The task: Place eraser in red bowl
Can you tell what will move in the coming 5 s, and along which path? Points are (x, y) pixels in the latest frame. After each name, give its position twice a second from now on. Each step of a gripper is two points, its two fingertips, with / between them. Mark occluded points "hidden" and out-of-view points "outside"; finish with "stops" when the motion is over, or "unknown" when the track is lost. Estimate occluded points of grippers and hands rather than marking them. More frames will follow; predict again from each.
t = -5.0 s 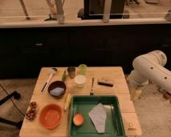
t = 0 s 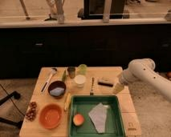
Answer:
robot's right gripper: (114, 93)/(117, 77) (111, 92)/(115, 77) (109, 91)/(113, 76) (106, 90)/(111, 76) (104, 90)/(109, 76) (99, 90)/(105, 77) (95, 90)/(101, 77) (93, 90)/(99, 76) (95, 90)/(100, 76) (101, 86)/(105, 73) (102, 86)/(105, 73)

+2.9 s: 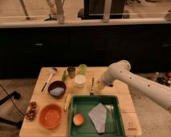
robot's right gripper: (96, 91)/(102, 77) (94, 89)/(99, 76) (93, 91)/(99, 77) (100, 87)/(105, 74) (102, 86)/(105, 73) (104, 86)/(107, 73) (106, 86)/(109, 74) (105, 87)/(108, 74) (106, 82)/(107, 77) (105, 80)/(106, 78) (104, 83)/(107, 74)

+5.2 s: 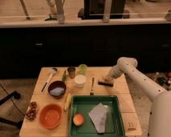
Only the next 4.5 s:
black and white eraser: (106, 83) (105, 83) (105, 84) (105, 84) (105, 84) (106, 84) (106, 84) (106, 84) (104, 84) (101, 84)
robot's right gripper: (105, 84)/(108, 73) (105, 86)/(109, 73) (106, 84)/(109, 72) (105, 86)/(108, 74) (105, 86)/(107, 77) (106, 83)/(106, 81) (106, 82)/(106, 81) (107, 81)/(107, 80) (107, 78)/(107, 77) (101, 79)/(101, 78)

